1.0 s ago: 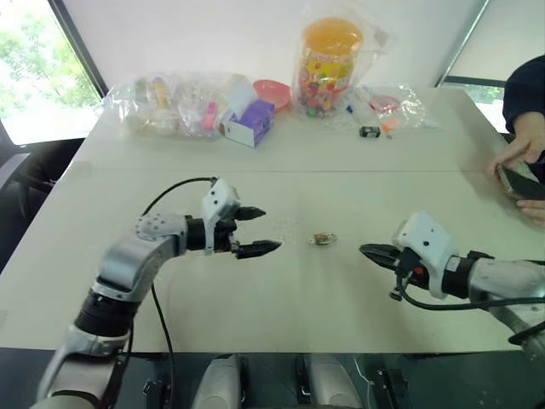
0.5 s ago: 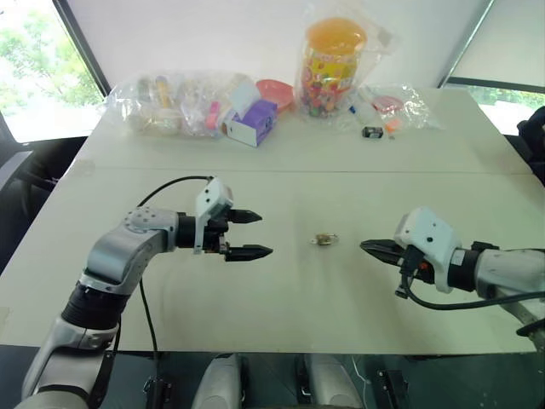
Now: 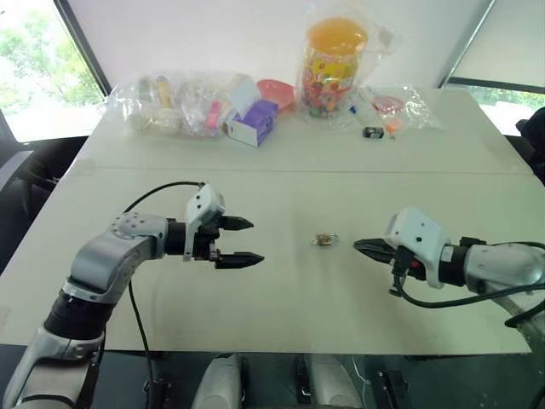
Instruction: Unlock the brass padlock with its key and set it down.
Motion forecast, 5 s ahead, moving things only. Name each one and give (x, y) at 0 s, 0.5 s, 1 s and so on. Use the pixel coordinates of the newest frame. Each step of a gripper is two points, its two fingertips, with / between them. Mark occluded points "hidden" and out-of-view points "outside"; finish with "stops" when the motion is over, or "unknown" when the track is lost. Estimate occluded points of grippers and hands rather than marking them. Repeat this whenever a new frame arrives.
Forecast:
brass padlock with key: (324, 239) (324, 239) (324, 239) (322, 238) (306, 224) (299, 218) (301, 219) (303, 222) (302, 226) stops
left gripper: (254, 225)/(265, 258) (254, 222)/(266, 255) (255, 220)/(268, 252) (255, 216)/(270, 247) (273, 208)/(287, 237) (285, 209)/(293, 228) (291, 220)/(292, 223) (294, 222)/(295, 224) (294, 222)/(301, 236) (297, 219)/(307, 232) (301, 223)/(307, 229)
right gripper: (355, 242)/(353, 245) (344, 232)/(338, 247) (333, 222)/(323, 248) (316, 227)/(316, 245) (301, 215)/(301, 230) (293, 210)/(295, 225) (295, 211)/(295, 226) (296, 213)/(295, 227) (296, 218)/(298, 232) (297, 218)/(299, 234) (300, 215)/(301, 229)

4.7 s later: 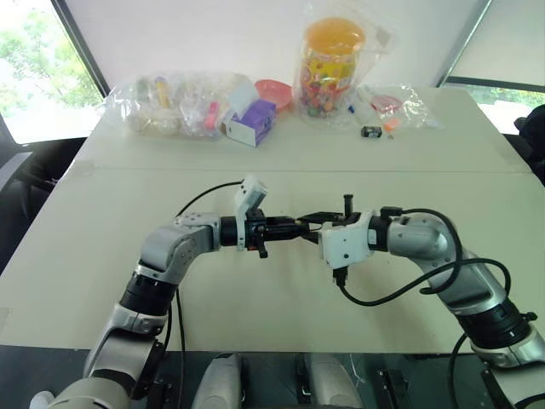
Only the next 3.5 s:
brass padlock with key: (303, 227) (301, 227) (298, 227) (297, 228) (299, 225) (309, 226) (325, 235) (329, 241)
left gripper: (302, 222)/(308, 228) (300, 223)/(306, 229) (299, 224)/(303, 230) (298, 226)/(302, 232) (300, 222)/(305, 228) (310, 222)/(314, 228) (309, 225)/(317, 237) (290, 222)/(302, 244)
right gripper: (297, 218)/(299, 234) (303, 213)/(303, 225) (308, 208)/(307, 215) (310, 204)/(308, 208) (315, 217)/(313, 220) (330, 232)/(327, 235) (352, 243)/(349, 246) (357, 244)/(354, 246)

